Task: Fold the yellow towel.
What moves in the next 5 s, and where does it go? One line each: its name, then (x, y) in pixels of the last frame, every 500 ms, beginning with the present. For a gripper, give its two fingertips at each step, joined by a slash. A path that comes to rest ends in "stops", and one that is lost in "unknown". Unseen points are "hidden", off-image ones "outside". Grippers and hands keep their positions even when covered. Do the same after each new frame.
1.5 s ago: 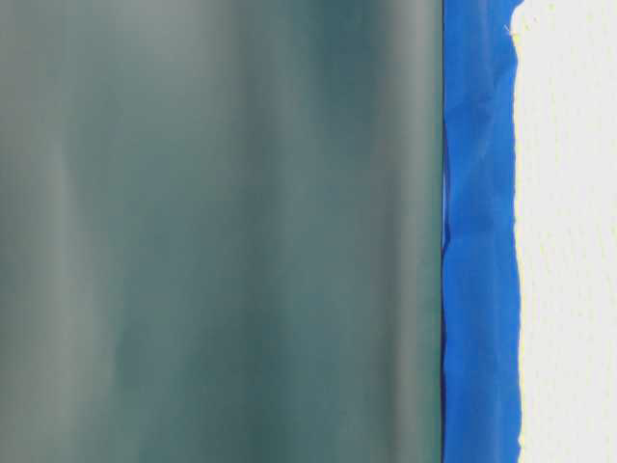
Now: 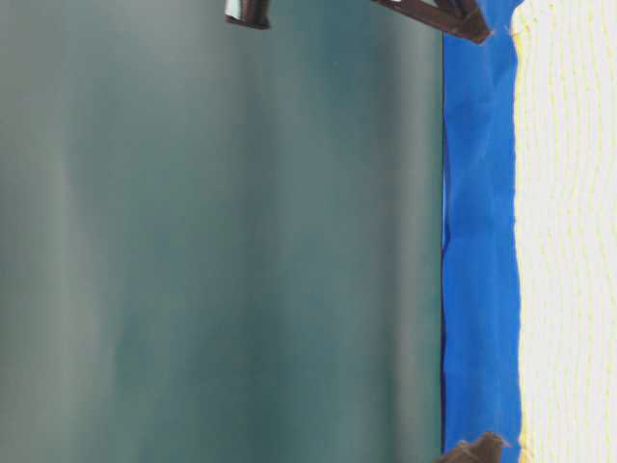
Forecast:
yellow checked towel: (571, 231) (568, 231) (566, 231) (557, 233) (549, 234) (558, 229) (594, 226) (606, 230) stops
left gripper: (505, 442)/(496, 437) (518, 444)/(510, 438) (531, 446)/(525, 440) (516, 452)/(509, 447) (500, 459)/(492, 454) outside outside outside outside outside outside
right gripper: (483, 41)/(491, 33) (502, 44)/(509, 36) (521, 47)/(527, 39) (510, 37)/(517, 28) (499, 27)/(506, 18) (486, 8)/(494, 2) outside outside outside outside outside

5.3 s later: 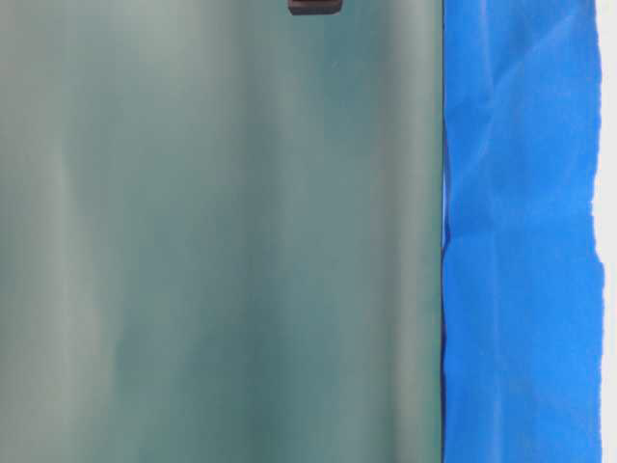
yellow checked towel: (608, 227) (604, 230) (548, 224) (513, 226) (484, 256) (465, 264) (479, 142) (460, 83) (455, 58) (492, 56) (528, 115)
left gripper: outside outside outside outside outside (377, 352)/(369, 343) (391, 147)/(381, 138) (383, 36)/(375, 33) (387, 0)/(379, 0) (456, 0)/(446, 0) (578, 84)/(565, 76)
right gripper: outside outside outside outside outside (334, 133)/(340, 126) (334, 151)/(340, 144) (336, 149)/(342, 142) (339, 136)/(345, 129) (370, 142)/(376, 135) (394, 193)/(401, 185)

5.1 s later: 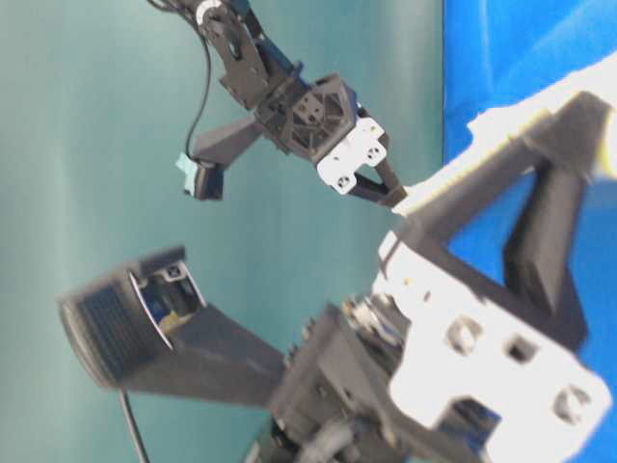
yellow checked towel: (535, 130) (545, 164) (551, 208) (551, 217) (551, 217) (551, 217) (551, 217) (551, 217) (550, 218) (547, 218) (539, 216)
left gripper: (605, 106)/(592, 96) (615, 171)/(615, 164) (615, 253)/(615, 248) (470, 398)/(442, 361) (396, 333)/(380, 323) (411, 315)/(400, 307) (436, 288)/(427, 283) (490, 287)/(486, 276) (490, 285)/(487, 277) (484, 284)/(479, 277) (465, 276)/(459, 270)
right gripper: (398, 206)/(406, 198) (423, 240)/(431, 231) (430, 258)/(438, 251) (384, 210)/(393, 204) (363, 130)/(372, 122) (365, 149)/(374, 141) (411, 161)/(419, 155) (468, 176)/(476, 169) (478, 170)/(484, 162) (472, 170)/(478, 163) (447, 172)/(454, 165)

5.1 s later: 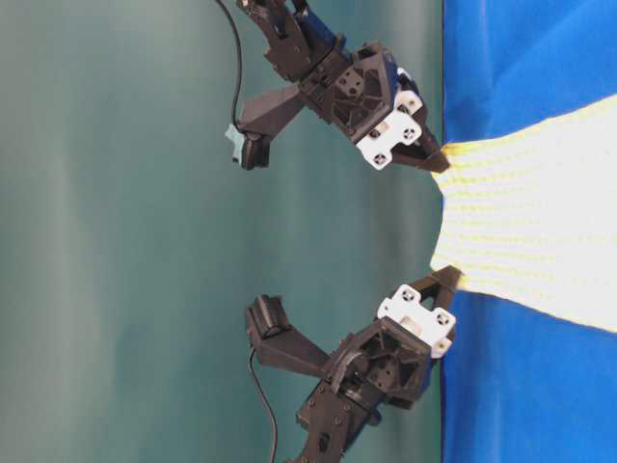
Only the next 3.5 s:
yellow checked towel: (537, 216) (553, 212) (568, 208) (582, 201) (585, 211) stops
left gripper: (461, 275)/(455, 268) (517, 302)/(508, 292) (574, 329)/(560, 315) (615, 345)/(608, 335) (615, 355)/(614, 340) (615, 395)/(607, 359) outside outside
right gripper: (443, 173)/(449, 165) (484, 149)/(493, 140) (526, 125)/(537, 114) (573, 107)/(583, 94) (605, 101)/(608, 87) (600, 110)/(613, 96) outside outside

